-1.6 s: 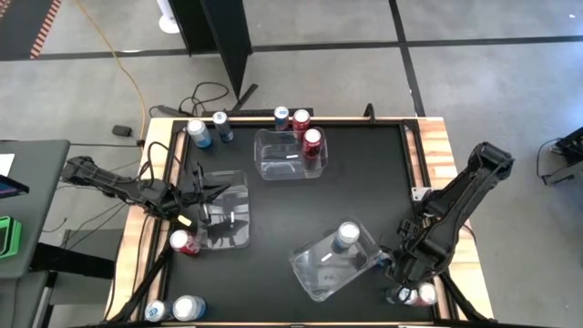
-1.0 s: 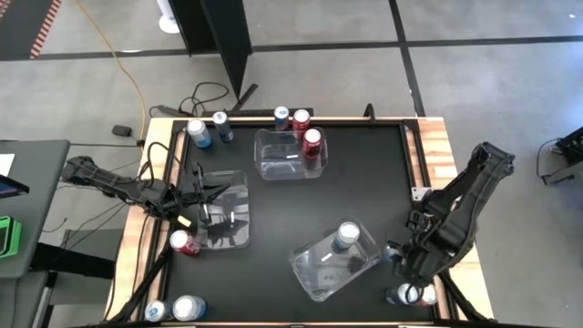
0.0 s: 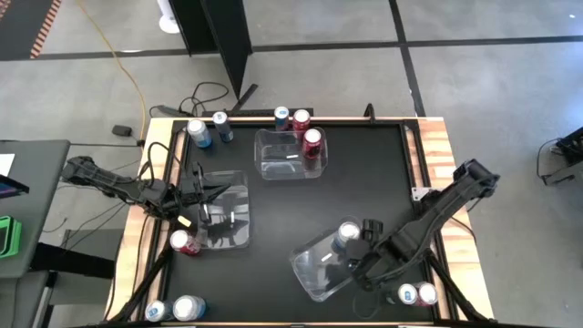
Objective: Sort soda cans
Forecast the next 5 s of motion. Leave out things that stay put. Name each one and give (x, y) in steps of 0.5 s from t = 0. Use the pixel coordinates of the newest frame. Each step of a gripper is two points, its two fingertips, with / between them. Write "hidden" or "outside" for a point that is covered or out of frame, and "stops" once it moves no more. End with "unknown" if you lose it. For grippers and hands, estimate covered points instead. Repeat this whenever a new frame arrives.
right gripper: (351, 271)/(342, 255) (346, 273)/(337, 258) (341, 276)/(333, 260) (340, 276)/(331, 261) (338, 277)/(329, 261) (339, 277)/(329, 261) (342, 278)/(328, 258) (344, 278)/(330, 257) (365, 293)/(351, 272) (411, 310)/(397, 290) (429, 314)/(417, 295)

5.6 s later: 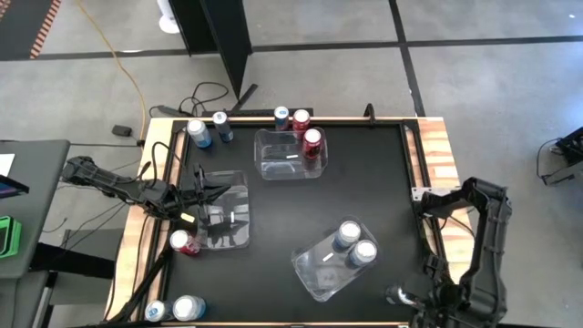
right gripper: (414, 308)/(406, 287) (411, 308)/(404, 286) (409, 308)/(402, 286) (407, 308)/(399, 286) (404, 308)/(396, 286) (402, 308)/(393, 287) (400, 307)/(390, 288) (397, 307)/(387, 289) (393, 306)/(385, 291) (389, 303)/(380, 291) (368, 292)/(359, 280)

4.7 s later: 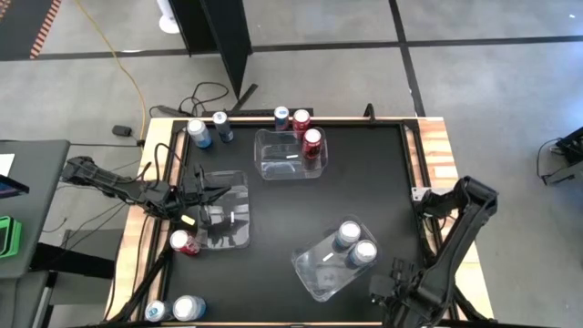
slim blue and silver can: hidden hidden hidden (268, 200) (254, 200) (240, 200) (237, 197) (237, 196) (235, 191) (231, 183) (230, 184)
left gripper: (231, 186)/(231, 188) (230, 182)/(230, 184) (227, 175)/(229, 187) (230, 181)/(230, 197) (239, 187)/(237, 203) (248, 192)/(245, 209) (254, 191)/(253, 208) (253, 192)/(252, 207) (249, 187)/(251, 200) (237, 180)/(240, 192) (235, 180)/(239, 192)
right gripper: (386, 302)/(378, 289) (355, 286)/(347, 274) (301, 239)/(297, 226) (258, 208)/(256, 195) (245, 207)/(243, 194) (232, 206)/(230, 193) (230, 204)/(228, 191) (230, 205)/(228, 190) (232, 202)/(229, 182) (240, 190)/(237, 170) (239, 183)/(237, 165)

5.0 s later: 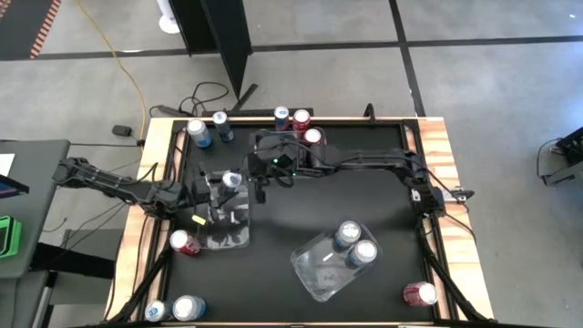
right gripper: (239, 183)/(237, 165) (236, 183)/(235, 165) (235, 184)/(234, 166) (230, 187)/(229, 169) (225, 190)/(223, 172) (221, 192)/(219, 174) (221, 191)/(219, 177) (220, 190)/(219, 178) (222, 193)/(220, 181) (223, 196)/(220, 182) (224, 198)/(220, 179)

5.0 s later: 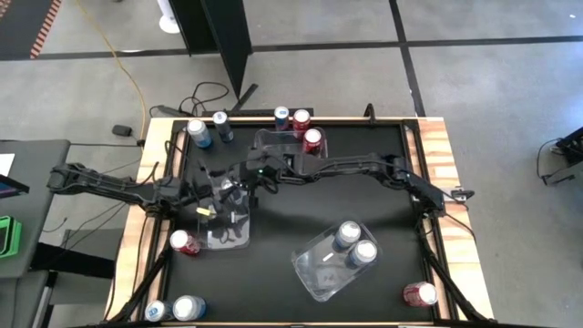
left gripper: (235, 169)/(240, 186) (235, 170)/(239, 186) (234, 170)/(239, 187) (234, 170)/(239, 187) (236, 171)/(240, 187) (237, 170)/(241, 186) (235, 164)/(240, 180) (231, 157)/(238, 173) stops
right gripper: (224, 198)/(220, 179) (241, 186)/(237, 167) (262, 175)/(260, 157) (317, 183)/(316, 165) (360, 203)/(357, 184) (401, 244)/(392, 227) (425, 275)/(411, 259) (434, 292)/(417, 278) (432, 296)/(414, 282) (429, 295)/(410, 280) (431, 300)/(413, 283)

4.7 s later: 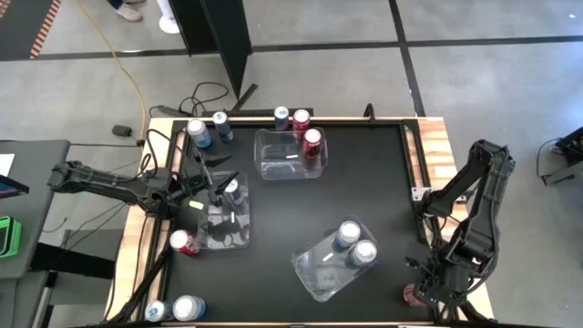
red soda can: (420, 294) (420, 294) (420, 294) (420, 294) hidden hidden (401, 282) (376, 225) (322, 151) (297, 153) (299, 155)
right gripper: (430, 296)/(411, 281) (432, 302)/(414, 285) (431, 307)/(415, 287) (423, 308)/(409, 288) (418, 308)/(406, 289) (413, 306)/(403, 288) (402, 295)/(394, 276) (373, 237)/(367, 218) (314, 161)/(316, 144) (291, 160)/(294, 144) (292, 162)/(295, 146)

